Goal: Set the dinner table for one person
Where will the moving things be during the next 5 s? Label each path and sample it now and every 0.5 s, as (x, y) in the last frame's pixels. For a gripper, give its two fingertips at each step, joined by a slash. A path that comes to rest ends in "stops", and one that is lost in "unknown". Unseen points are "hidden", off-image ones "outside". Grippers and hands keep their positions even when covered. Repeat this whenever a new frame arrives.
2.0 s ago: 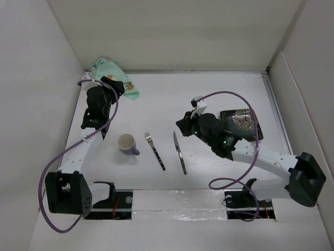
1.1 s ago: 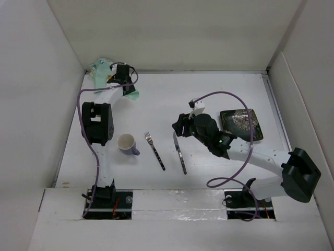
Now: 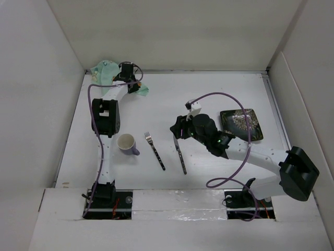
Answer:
green cartoon placemat: (116, 79) (160, 89) (167, 89) (167, 89) (167, 88) (168, 87) (170, 82) (164, 80) (169, 93) (172, 98) (172, 98)
robot's left gripper: (136, 90)/(138, 90) (176, 93)/(179, 92) (158, 93)/(166, 90) (147, 102)/(156, 98) (148, 101)/(156, 98) (151, 100)/(152, 99) (139, 63)/(141, 63) (114, 50)/(116, 49) (118, 103)/(126, 97) (120, 107)/(127, 102) (118, 111)/(126, 106)
robot's right gripper: (170, 128)/(177, 125) (185, 118)/(185, 118) (192, 116)/(198, 117) (197, 102)/(202, 105) (192, 101)/(197, 104) (193, 101)/(193, 101) (204, 66)/(204, 66) (207, 63)/(207, 63) (198, 114)/(198, 114) (207, 112)/(214, 114) (206, 120)/(215, 124)

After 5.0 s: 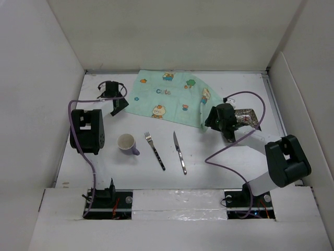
green cartoon placemat: (172, 98) (172, 98) (170, 101) (169, 102) (168, 102) (168, 102) (169, 102) (169, 102) (168, 102) (167, 102) (160, 103)
robot's left gripper: (117, 112)/(125, 106) (125, 107)/(127, 106) (117, 110)/(119, 110) (116, 107)/(117, 106) (115, 109)/(116, 108) (117, 107)/(118, 106) (115, 98)/(117, 98) (118, 97)/(120, 96) (118, 96)/(120, 95) (115, 97)/(116, 96) (106, 100)/(107, 99)
robot's right gripper: (206, 121)/(215, 124) (205, 120)/(213, 124) (210, 96)/(217, 99) (220, 95)/(228, 99) (217, 97)/(221, 99) (217, 97)/(217, 97) (215, 84)/(217, 85) (206, 116)/(207, 116) (210, 130)/(217, 132) stops

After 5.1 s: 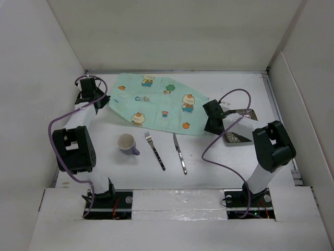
green cartoon placemat: (158, 104) (158, 104) (158, 104) (162, 98) (167, 88) (167, 88) (165, 58) (167, 74) (170, 90) (171, 97) (170, 98)
robot's left gripper: (107, 100)/(109, 99) (110, 100)/(111, 99) (110, 100)/(111, 99) (107, 87)/(109, 85) (87, 51)/(88, 50) (105, 60)/(106, 59) (105, 57)/(106, 56) (120, 103)/(121, 102) (119, 110)/(120, 108) (119, 116)/(120, 115) (116, 116)/(120, 111)
robot's right gripper: (209, 131)/(215, 133) (204, 133)/(210, 135) (203, 133)/(203, 133) (208, 105)/(208, 105) (245, 54)/(245, 54) (225, 52)/(225, 52) (223, 55)/(223, 55) (219, 101)/(219, 101) (222, 114)/(222, 114) (221, 116)/(221, 116) (220, 114)/(224, 116)

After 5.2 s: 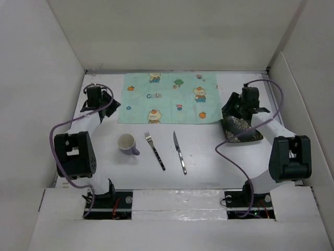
black floral square plate: (241, 125) (241, 125) (242, 125) (245, 118) (247, 110) (223, 98) (183, 86) (178, 88) (174, 93) (172, 96) (172, 97)
robot's left gripper: (115, 109)/(120, 104) (126, 86)/(132, 84) (122, 94)/(129, 94) (121, 95)/(129, 96) (121, 95)/(129, 95) (122, 96)/(129, 96) (121, 104)/(129, 102) (121, 108)/(129, 107) stops
robot's right gripper: (223, 109)/(230, 112) (257, 124)/(263, 131) (258, 132)/(262, 141) (259, 130)/(260, 133) (271, 124)/(271, 124) (241, 103)/(241, 104) (199, 92)/(199, 92) (192, 97)/(192, 97) (187, 103)/(187, 103) (186, 99)/(187, 104) (191, 100)/(193, 105)

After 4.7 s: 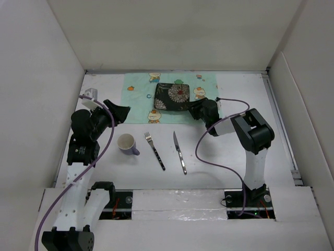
purple mug: (127, 144) (127, 144) (127, 144) (127, 144) (127, 143) (141, 131) (176, 100) (209, 72) stops
robot's left gripper: (120, 109)/(128, 107) (120, 109)/(128, 107) (117, 108)/(119, 108) (108, 110)/(116, 108) (108, 110)/(116, 108) (108, 110)/(116, 108) (109, 110)/(117, 108) (109, 110)/(117, 108) (110, 111)/(118, 109) (111, 110)/(118, 109) (113, 110)/(115, 109)
robot's right gripper: (187, 102)/(189, 107) (192, 100)/(194, 104) (152, 128)/(156, 125) (139, 161)/(147, 153) (133, 152)/(138, 147) (135, 144)/(136, 142) (186, 80)/(188, 80) (209, 75)/(210, 75) (210, 78)/(211, 78) (211, 71)/(216, 72) (172, 125)/(172, 125)

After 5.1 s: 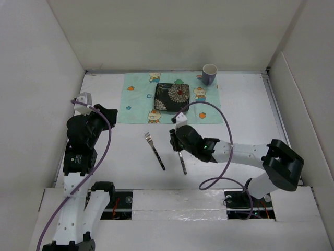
table knife: (180, 153) (180, 153) (182, 150) (195, 97) (200, 97) stops
robot's left gripper: (112, 110)/(116, 109) (111, 110)/(117, 109) (111, 110)/(117, 109) (111, 110)/(117, 109) (110, 111)/(116, 109) (110, 111)/(117, 109) (111, 114)/(119, 110) (134, 109)/(142, 107) (154, 139)/(163, 137) (153, 149)/(160, 145) (155, 152)/(161, 150)
robot's right gripper: (171, 140)/(174, 139) (178, 159)/(185, 157) (184, 157)/(184, 157) (197, 104)/(197, 104) (201, 102)/(201, 102) (200, 101)/(200, 101) (198, 99)/(205, 100) (191, 117)/(191, 117) (203, 122)/(209, 122) (210, 120)/(215, 120) (207, 122)/(213, 123)

